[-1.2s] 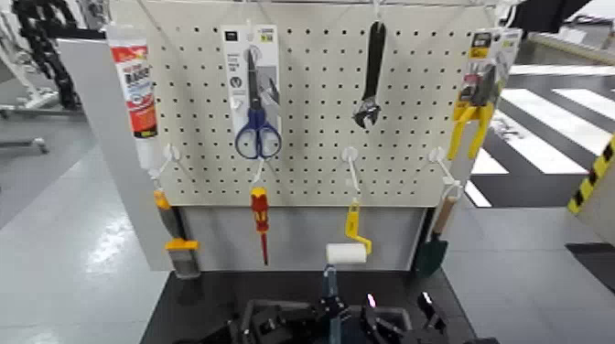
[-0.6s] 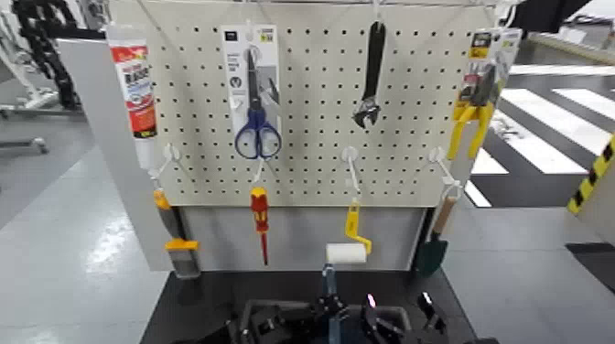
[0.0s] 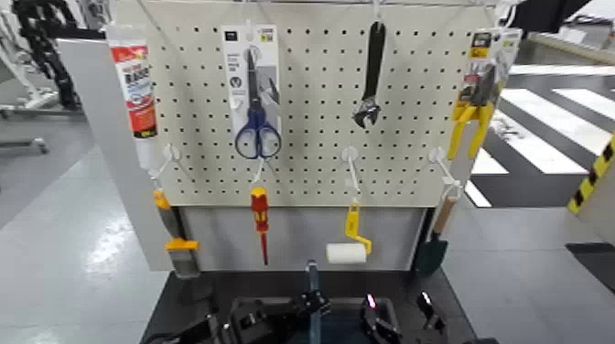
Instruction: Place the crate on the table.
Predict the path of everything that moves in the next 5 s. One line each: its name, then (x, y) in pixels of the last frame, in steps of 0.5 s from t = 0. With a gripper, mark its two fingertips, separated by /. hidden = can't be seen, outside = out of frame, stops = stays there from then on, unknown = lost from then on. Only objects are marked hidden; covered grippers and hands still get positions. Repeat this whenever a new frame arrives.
dark plastic crate with handle: (314, 338) (303, 332) (294, 327) stops
left gripper: (324, 299)/(327, 308) (311, 289)/(314, 299) (303, 282)/(306, 292) (302, 280)/(305, 290) (303, 281)/(306, 291) (302, 282)/(306, 292) (301, 280)/(304, 294) (297, 274)/(297, 302) (284, 274)/(281, 309) (262, 277)/(250, 313) (236, 276)/(212, 305)

